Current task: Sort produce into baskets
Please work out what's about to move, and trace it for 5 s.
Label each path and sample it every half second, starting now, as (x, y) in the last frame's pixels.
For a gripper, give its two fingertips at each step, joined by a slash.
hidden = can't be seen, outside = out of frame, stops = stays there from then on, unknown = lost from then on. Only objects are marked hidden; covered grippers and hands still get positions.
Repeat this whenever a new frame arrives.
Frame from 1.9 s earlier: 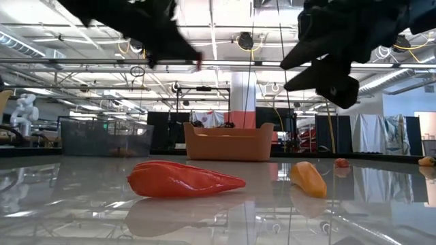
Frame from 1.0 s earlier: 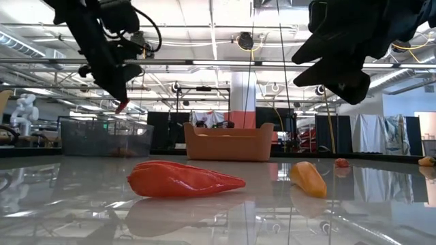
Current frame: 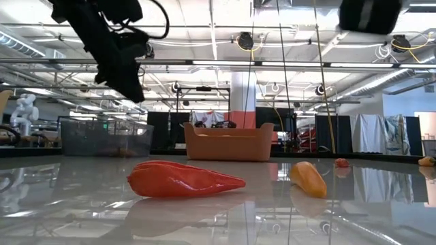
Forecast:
orange pepper with green stem: hidden hidden hidden hidden hidden hidden hidden (272, 65) (260, 167) (263, 167) (264, 169)
robot's left gripper: (139, 102)/(144, 101) (146, 95)/(149, 92) (154, 88)/(158, 85) (154, 89)/(158, 86) (154, 89)/(158, 85) (187, 52)/(186, 42) (217, 38)/(211, 20) (238, 30)/(232, 12) (235, 71)/(224, 59) (241, 111)/(247, 100) (271, 165)/(285, 169)
robot's right gripper: outside outside outside outside outside outside (314, 18)/(314, 18) outside outside outside outside

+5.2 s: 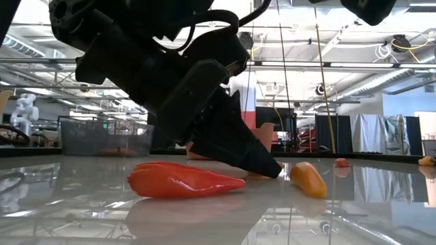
orange pepper with green stem: (264, 170) (250, 144) (236, 119) (192, 95) (129, 96) (111, 127) (107, 150) (99, 153) stops
robot's left gripper: (265, 170)/(278, 177) (264, 174)/(271, 180) (263, 156)/(265, 157) (191, 79)/(191, 79) (122, 96)/(122, 97) (109, 114)/(109, 116) (109, 115)/(109, 119) (132, 105)/(134, 104) (201, 35)/(202, 22) (306, 33)/(314, 13) (337, 129)/(358, 128)
robot's right gripper: (307, 1)/(307, 1) outside (301, 10)/(301, 10) (292, 65)/(292, 65) (281, 61)/(281, 61) (276, 66)/(276, 66) (274, 65)/(274, 65) (269, 45)/(269, 45) (317, 2)/(317, 2) outside outside

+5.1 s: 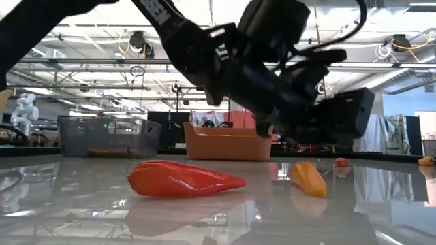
small red pepper: (341, 163) (341, 163) (343, 163) (347, 163) hidden (343, 161) (265, 121) (167, 71) (114, 97) hidden hidden
robot's left gripper: (335, 139)/(356, 140) (342, 159)/(362, 158) (335, 161)/(354, 161) (341, 162)/(361, 159) (346, 177)/(362, 178) (350, 167)/(353, 168) (259, 86)/(260, 87) (160, 53)/(159, 53) (106, 96)/(105, 97) (95, 105)/(92, 109) (117, 103)/(116, 105)
robot's right gripper: outside outside (404, 14)/(404, 14) (404, 14)/(404, 14) (404, 14)/(404, 14) (405, 13)/(405, 13) (405, 8)/(405, 8) (405, 0)/(405, 0) outside outside outside

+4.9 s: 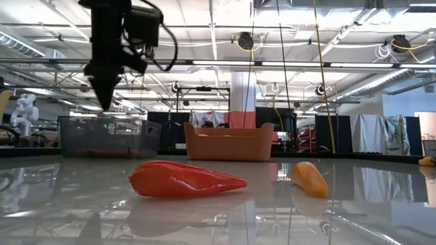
long pointed red pepper: (184, 179) (184, 179) (184, 179) (185, 180) (186, 184) (185, 164) (168, 117) (139, 75) (126, 93) (118, 103) hidden
robot's left gripper: (107, 107)/(105, 111) (168, 76)/(169, 69) outside (236, 87)/(236, 62) (201, 204)/(192, 222) (198, 204)/(194, 211) (191, 63)/(189, 61) (137, 76)/(136, 77) (125, 92)/(124, 94) (117, 100)/(115, 101) (117, 99)/(115, 102)

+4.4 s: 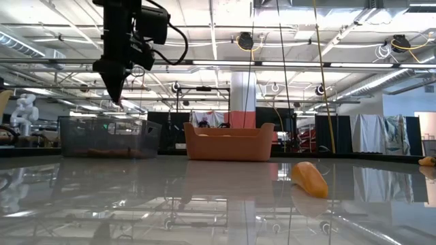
small orange pepper: (428, 161) (428, 161) (428, 161) (428, 161) (428, 161) (428, 161) (428, 161) (428, 161) (411, 161) (341, 126) hidden
robot's left gripper: (117, 100)/(116, 101) (117, 99)/(115, 102) (120, 103)/(120, 104) (161, 81)/(158, 74) (181, 18)/(171, 4) (182, 20)/(172, 10) (184, 21)/(175, 12) (188, 19)/(179, 9) (188, 19)/(178, 10) (160, 36)/(152, 32) (140, 64)/(141, 66)
robot's right gripper: outside outside outside outside (402, 90)/(402, 89) outside (425, 161)/(430, 153) outside (432, 168)/(433, 166) (360, 135)/(362, 135) (231, 78)/(233, 79)

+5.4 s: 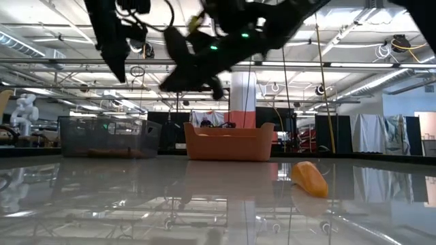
robot's left gripper: (122, 79)/(124, 81) (106, 98)/(105, 102) (110, 97)/(110, 99) (131, 92)/(132, 90) (170, 69)/(169, 59) (198, 0)/outside (215, 20)/outside (218, 13)/outside (218, 13)/outside outside (145, 58)/(139, 54)
robot's right gripper: (163, 87)/(165, 88) (135, 105)/(138, 106) (139, 111)/(149, 114) (184, 52)/(191, 63) outside/(322, 4) outside outside outside outside outside (201, 77)/(202, 78)

